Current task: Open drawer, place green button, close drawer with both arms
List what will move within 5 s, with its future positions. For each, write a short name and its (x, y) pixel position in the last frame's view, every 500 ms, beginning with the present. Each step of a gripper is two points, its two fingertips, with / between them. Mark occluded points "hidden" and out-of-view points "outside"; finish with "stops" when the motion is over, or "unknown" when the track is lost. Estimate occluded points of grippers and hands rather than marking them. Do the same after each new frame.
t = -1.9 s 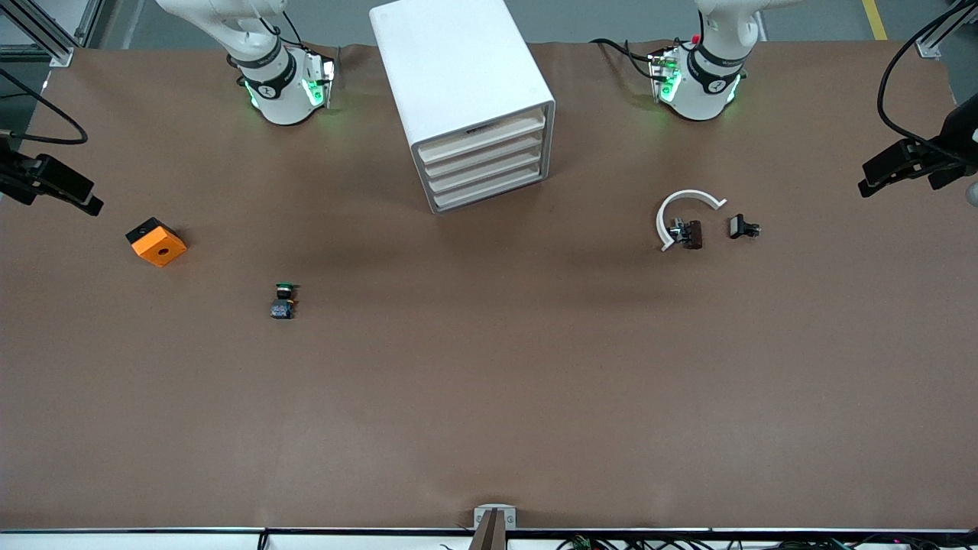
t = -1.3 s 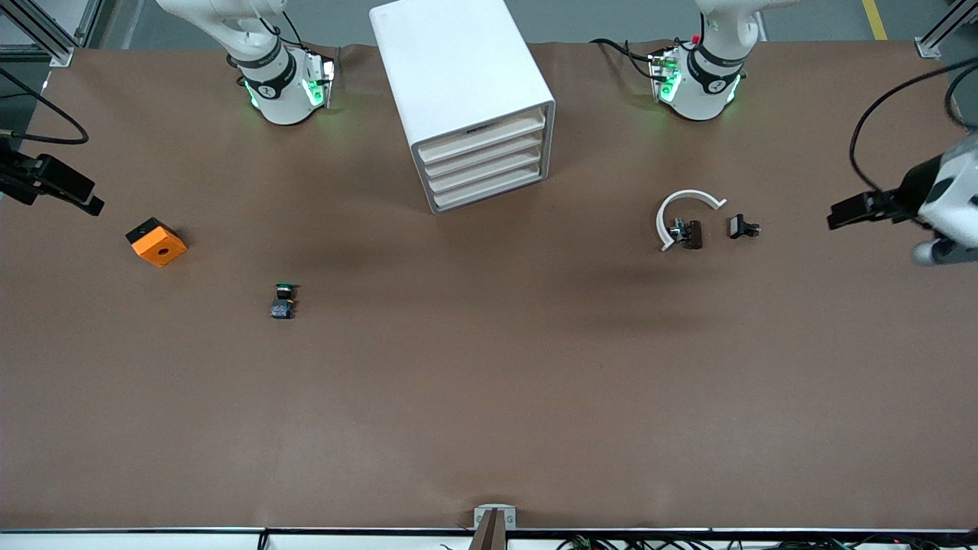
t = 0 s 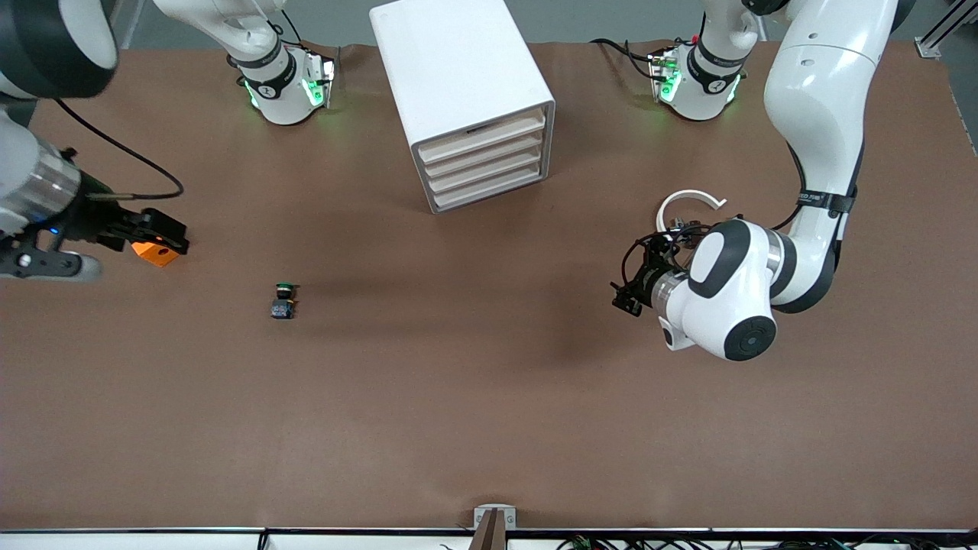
green push button: (283, 301) (283, 301) (283, 301) (283, 301) (283, 301) (283, 301) (283, 301) (283, 301) (283, 301) (273, 295) (255, 284)
white drawer: (474, 141) (474, 141) (474, 141) (474, 141) (474, 141) (474, 141) (474, 141) (475, 145) (484, 167) (492, 187) (495, 194)
robot's left gripper: (615, 284)/(638, 245) (600, 270)/(621, 232) (546, 250)/(559, 214) (508, 232)/(512, 202) (492, 209)/(493, 189) (482, 187)/(481, 171) (480, 174)/(479, 166) (481, 173)/(481, 169) (494, 199)/(493, 195) (512, 236)/(511, 229) (525, 265)/(521, 241)
robot's right gripper: (121, 241)/(180, 244) (170, 296)/(223, 299) (213, 325)/(258, 329) (230, 315)/(272, 321) (249, 309)/(290, 313) (259, 309)/(298, 313) (255, 306)/(294, 310) (257, 306)/(294, 309) (269, 307)/(286, 308) (263, 308)/(281, 310) (237, 293)/(258, 296)

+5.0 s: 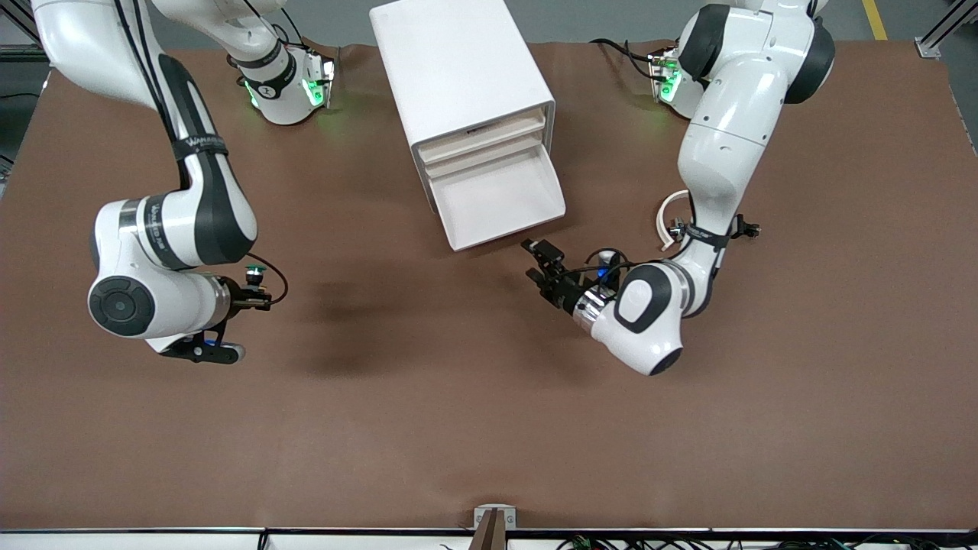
green push button: (254, 283) (336, 240) hidden hidden hidden hidden hidden hidden (489, 206) stops
robot's left gripper: (528, 269)/(524, 243) (603, 338)/(598, 297) (680, 366)/(681, 313) (748, 351)/(765, 303) (789, 328)/(829, 294) (810, 313)/(858, 292) (794, 297)/(841, 278) (750, 299)/(798, 284) (701, 314)/(748, 303) (646, 327)/(690, 317) (577, 302)/(617, 288)
robot's right gripper: (239, 291)/(259, 294) (325, 245)/(346, 253) (428, 199)/(444, 213) (467, 203)/(476, 220) (473, 198)/(481, 214) (478, 201)/(486, 217) (474, 189)/(493, 225) (451, 183)/(470, 225) (382, 171)/(408, 218) (254, 156)/(296, 193) (187, 203)/(234, 220)

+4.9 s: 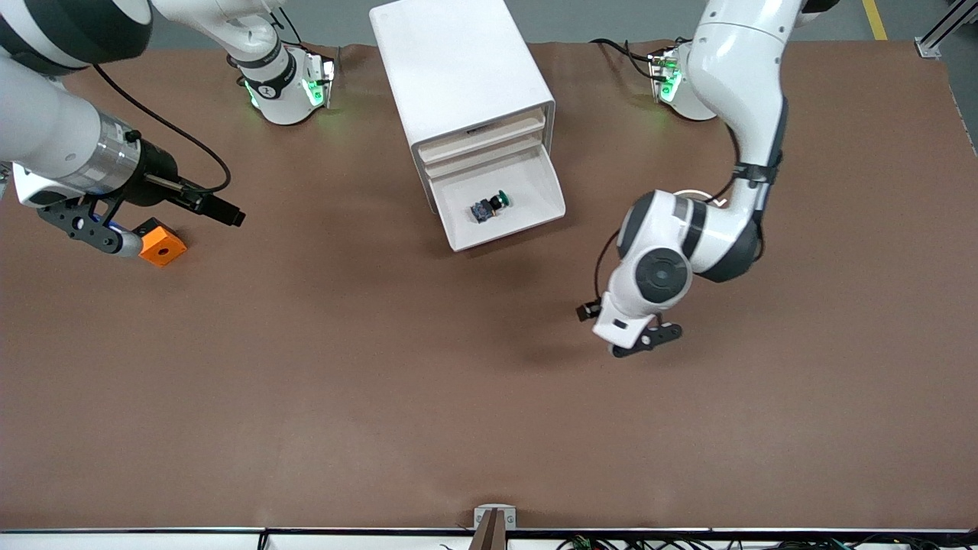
green push button: (489, 206) (489, 206) (484, 192) (478, 178) (475, 170) hidden hidden hidden hidden hidden hidden
white drawer: (495, 194) (495, 194) (489, 180) (483, 166) (479, 154) (476, 146) stops
robot's left gripper: (589, 312)/(629, 298) (540, 271)/(578, 259) (510, 243)/(548, 233) (491, 216)/(529, 207) (476, 192)/(513, 185) (474, 187)/(510, 178) (517, 233)/(554, 219) (612, 297)/(653, 280) (715, 317)/(758, 293) (821, 296)/(872, 273) (871, 237)/(936, 226)
robot's right gripper: (192, 195)/(238, 216) (129, 214)/(179, 221) (75, 202)/(134, 209) (59, 208)/(120, 212) (42, 207)/(106, 209) (42, 206)/(106, 209) (43, 206)/(106, 209) (40, 206)/(104, 209) stops

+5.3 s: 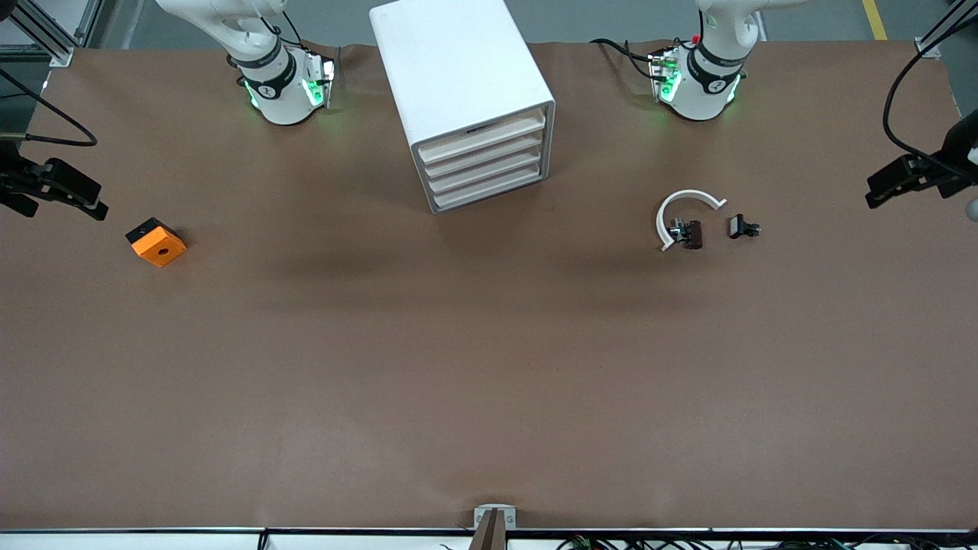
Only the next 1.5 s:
robot's left gripper: (871, 204)/(938, 194) (851, 182)/(911, 174) (818, 170)/(880, 167) (819, 172)/(882, 169)
robot's right gripper: (33, 206)/(100, 210) (10, 207)/(80, 206) (19, 208)/(88, 207) (22, 208)/(91, 207)

